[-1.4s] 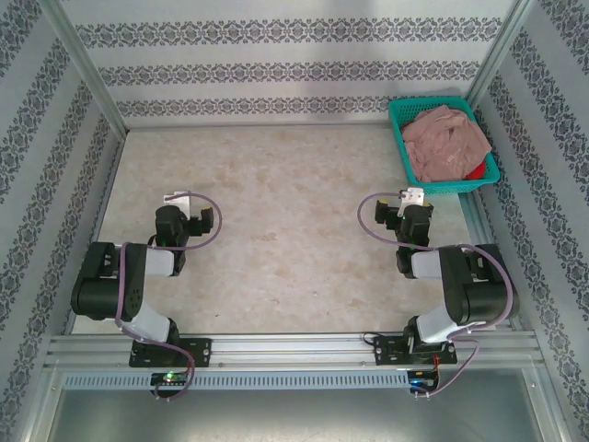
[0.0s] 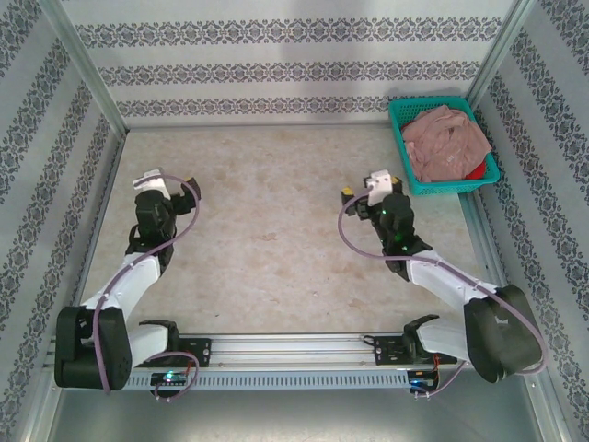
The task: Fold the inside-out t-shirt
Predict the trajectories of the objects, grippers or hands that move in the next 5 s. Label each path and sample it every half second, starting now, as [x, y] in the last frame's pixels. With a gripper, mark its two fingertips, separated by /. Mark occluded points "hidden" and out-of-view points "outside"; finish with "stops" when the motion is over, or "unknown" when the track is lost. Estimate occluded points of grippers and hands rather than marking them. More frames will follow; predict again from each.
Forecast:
pink t-shirt: [445, 144] [445, 144] [445, 144] [427, 135] [397, 121] [335, 129] [296, 164] [300, 183] stops
robot's left gripper: [156, 190]/[188, 181] [231, 171]/[258, 169] [238, 183]/[266, 181] [237, 188]/[265, 186] [237, 186]/[265, 184] [210, 176]/[242, 172] [196, 197]/[229, 191] [224, 206]/[251, 203] [218, 194]/[233, 188] [226, 160]/[227, 160] [204, 119]/[204, 119]
robot's right gripper: [350, 188]/[383, 180] [437, 130]/[468, 144] [426, 135]/[444, 149] [431, 133]/[432, 134] [434, 89]/[435, 89] [345, 49]/[345, 49] [333, 113]/[344, 119] [293, 190]/[313, 187] [263, 185]/[276, 182] [301, 145]/[301, 145] [387, 110]/[388, 110]

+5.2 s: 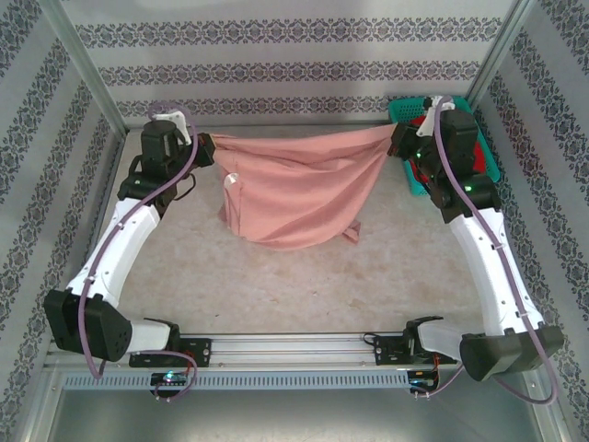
pink t-shirt: [297, 185] [289, 190] [281, 194] [294, 93] [311, 152] [312, 195] [312, 195] [312, 195] [308, 194] [304, 191] [302, 188]
robot's left gripper: [208, 139]/[208, 139] [140, 101]/[140, 101] [182, 95]/[182, 95] outside [238, 211]/[239, 211] [267, 247]/[284, 256] [317, 260]/[320, 276] [320, 265]/[320, 266] [317, 240]/[317, 240] [299, 199]/[299, 199] [294, 182]/[294, 182]
robot's right gripper: [398, 127]/[399, 127] [429, 102]/[430, 102] [401, 85]/[402, 85] outside [395, 202]/[397, 203] [361, 229]/[376, 232] [375, 221]/[389, 228] [373, 226]/[387, 232] [367, 229]/[380, 234] [316, 250]/[327, 243] [292, 233]/[297, 228]

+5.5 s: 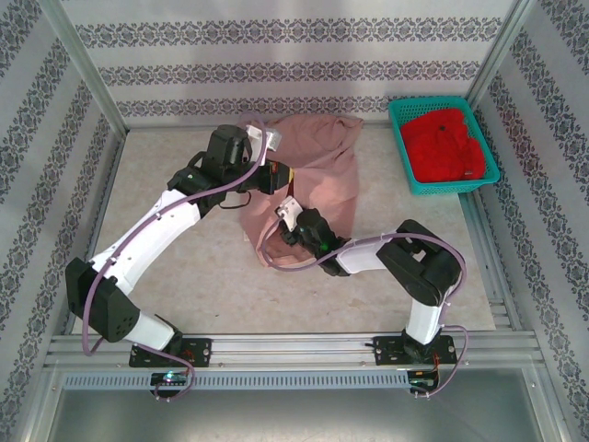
pink t-shirt: [301, 187] [300, 186] [300, 184] [304, 186] [303, 188] [301, 183] [305, 178] [307, 183] [299, 187] [287, 185] [275, 182]
robot's left gripper: [290, 173]/[291, 173] [286, 174]/[286, 174] [300, 179]/[300, 179] [303, 176]/[303, 176] [309, 179]/[309, 179] [313, 176]/[314, 177] [298, 167]/[299, 167] [296, 175]/[296, 175] [308, 145]/[308, 145] [308, 138]/[308, 138] [259, 127]/[259, 128]
robot's right gripper: [281, 216]/[285, 213] [300, 207]/[305, 204] [301, 196]/[306, 193] [317, 200]/[323, 197] [306, 203]/[312, 199] [304, 194]/[312, 189] [315, 188]/[327, 182] [302, 190]/[314, 184] [294, 198]/[308, 188] [285, 202]/[302, 187] [293, 211]/[295, 209]

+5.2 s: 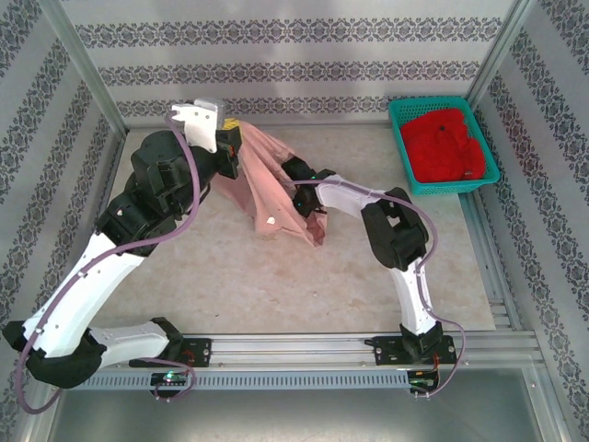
pink t-shirt: [270, 181] [276, 189] [288, 200] [299, 208] [295, 209] [297, 209] [301, 213] [306, 218] [311, 205] [294, 200] [292, 211]
robot's left gripper: [237, 123]/[237, 123] [195, 149]/[195, 149] [205, 178]/[205, 178] [227, 193]/[248, 191] [277, 191]/[287, 193] [251, 179]/[251, 179] [229, 205]/[247, 200] [284, 210]/[297, 213] [302, 201]/[302, 201] [276, 157]/[276, 157] [225, 168]/[225, 168]
robot's right gripper: [297, 209]/[297, 209] [295, 186]/[296, 186] [294, 186]/[294, 186] [302, 175]/[303, 175] [306, 185]/[306, 184] [316, 163]/[316, 163] [321, 174]/[322, 174] [321, 175]/[321, 174] [326, 169]/[327, 169] [353, 165]/[354, 164] [367, 179]/[368, 179]

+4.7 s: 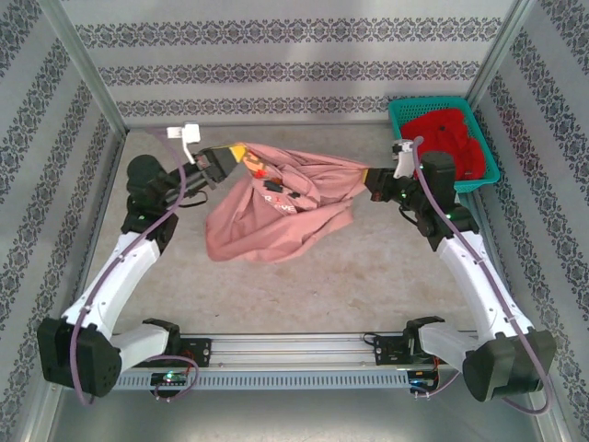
pink t-shirt: [281, 203] [300, 217] [319, 232] [319, 232] [318, 202] [309, 210] [301, 212] [301, 213] [301, 213] [300, 216] [308, 216]
robot's left gripper: [243, 148]/[243, 148] [231, 198]/[231, 198] [267, 213]/[283, 223] [294, 210]/[299, 215] [256, 153]/[256, 153] [266, 162]/[266, 162] [265, 162]/[265, 162] [261, 165]/[261, 165] [252, 168]/[253, 168] [257, 168]/[257, 168] [233, 177]/[244, 177]
robot's right gripper: [365, 173]/[366, 173] [359, 185]/[360, 185] [342, 187]/[343, 187] [342, 188]/[343, 188] [372, 163]/[373, 163] [343, 188]/[354, 187] [295, 220]/[307, 209] [297, 201]/[297, 201] [317, 192]/[317, 192] [290, 199]/[292, 198] [315, 169]/[315, 169]

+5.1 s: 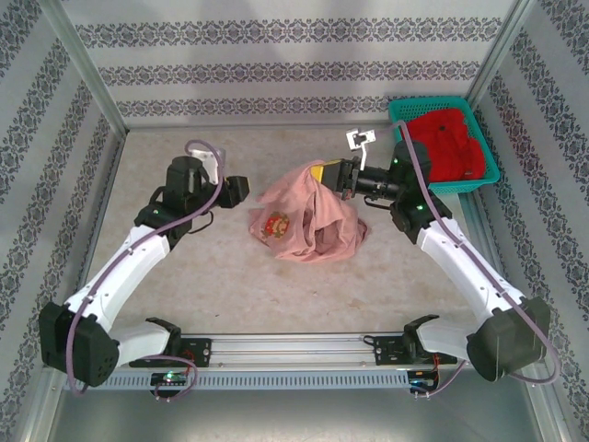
pink t-shirt: [309, 216] [312, 223] [310, 211] [296, 204] [300, 199] [309, 209] [318, 219] [327, 228] stops
robot's left gripper: [232, 181]/[247, 182] [285, 194]/[303, 208] [291, 176]/[291, 176] [277, 165]/[277, 165] [262, 155]/[263, 155] [270, 122]/[271, 122] [219, 218]/[239, 215] [262, 238]/[280, 241] [275, 222]/[276, 222] [256, 206]/[256, 206] [253, 206]/[253, 206]
robot's right gripper: [313, 170]/[313, 170] [310, 173]/[310, 173] [323, 156]/[333, 156] [312, 226]/[330, 215] [354, 186]/[355, 185] [373, 145]/[374, 145] [315, 208]/[316, 208] [321, 202]/[322, 202] [325, 194]/[327, 194] [315, 224]/[328, 219] [308, 227]/[314, 225]

